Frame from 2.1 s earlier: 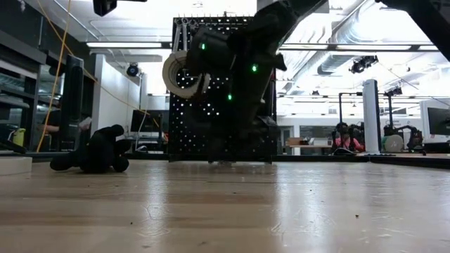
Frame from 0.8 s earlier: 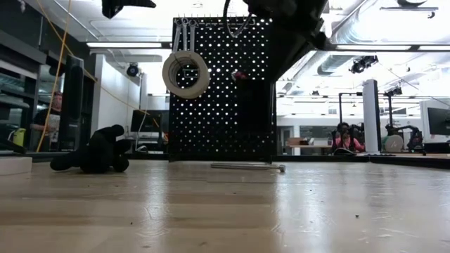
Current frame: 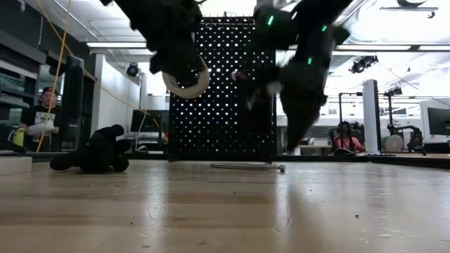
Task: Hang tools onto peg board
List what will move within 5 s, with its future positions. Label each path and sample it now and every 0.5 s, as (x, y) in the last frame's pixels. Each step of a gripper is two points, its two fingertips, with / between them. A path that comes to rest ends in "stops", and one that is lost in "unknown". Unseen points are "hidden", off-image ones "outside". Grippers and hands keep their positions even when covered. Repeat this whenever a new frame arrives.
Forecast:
silver metal hand tool: (248, 167) (248, 167) (248, 167) (249, 167) (245, 169) (249, 168) (245, 168) (240, 168) (238, 169) (245, 169) (253, 169)
robot's left gripper: (197, 73)/(203, 60) (217, 109)/(220, 106) (223, 146)/(221, 148) (210, 173)/(209, 173) (222, 134)/(222, 134) (229, 83)/(229, 83) (228, 137)/(228, 137) (226, 157)/(226, 157) (233, 157)/(233, 157) (228, 125)/(228, 125) (213, 105)/(213, 105)
robot's right gripper: (293, 151)/(293, 151) (275, 149)/(277, 150) (274, 157)/(279, 159) (292, 193)/(293, 192) (294, 161)/(294, 161) (286, 119)/(286, 119) (289, 154)/(290, 155) (305, 193)/(304, 191) (291, 190)/(291, 190) (308, 151)/(308, 151) (291, 133)/(290, 134)

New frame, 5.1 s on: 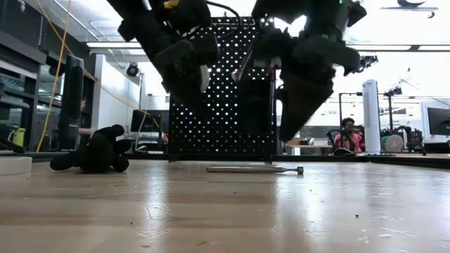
silver metal hand tool: (255, 169) (259, 170) (264, 170) (266, 170) (267, 170) (267, 170) (266, 170) (258, 168) (248, 139) (247, 100) hidden
robot's left gripper: (211, 108)/(211, 108) (207, 115)/(207, 115) (190, 9)/(190, 9) outside outside outside outside outside outside outside outside
robot's right gripper: (287, 138)/(285, 139) (287, 165)/(279, 162) (292, 198)/(291, 198) (298, 159)/(298, 159) (285, 118)/(285, 118) (299, 140)/(289, 141) (317, 193)/(310, 190) (310, 190)/(310, 190) (282, 149)/(282, 149) (274, 71)/(274, 71) outside

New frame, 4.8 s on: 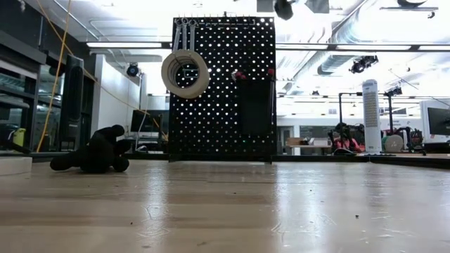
robot's right gripper: (233, 1)/(233, 1) outside outside outside outside outside outside outside outside stops

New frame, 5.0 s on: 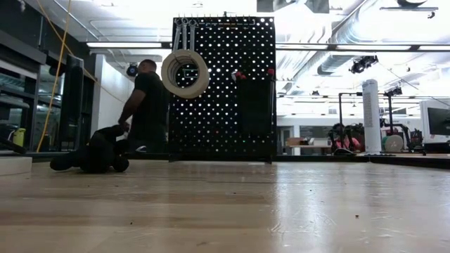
robot's left gripper: outside outside outside outside outside outside outside (273, 22)/(273, 21) (277, 37)/(277, 36) (276, 37)/(274, 34) (280, 32)/(272, 24)

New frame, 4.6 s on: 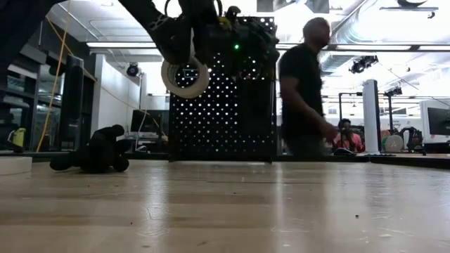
masking tape roll: (8, 166) (8, 166) (8, 166) (8, 166) (8, 166) (8, 166) (46, 123) (147, 49) (181, 41) (184, 49) (185, 60)
robot's left gripper: (279, 31)/(275, 27) (279, 21)/(270, 12) outside (150, 70)/(161, 49) outside/(3, 94) outside (8, 104)/(9, 104) (173, 43)/(174, 43) (191, 35)/(192, 36) (183, 55)/(183, 57) (186, 66)/(186, 68)

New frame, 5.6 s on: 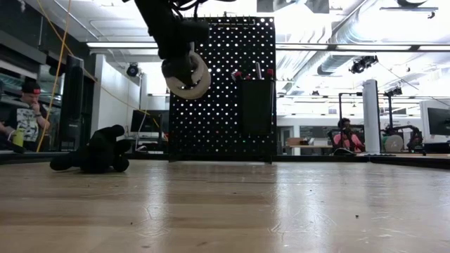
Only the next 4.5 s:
robot's left gripper: (192, 72)/(192, 77) (194, 68)/(196, 76) (192, 52)/(193, 60) (182, 41)/(186, 43) (117, 28)/(112, 9) outside outside outside (94, 134)/(95, 133) (69, 101)/(69, 101)

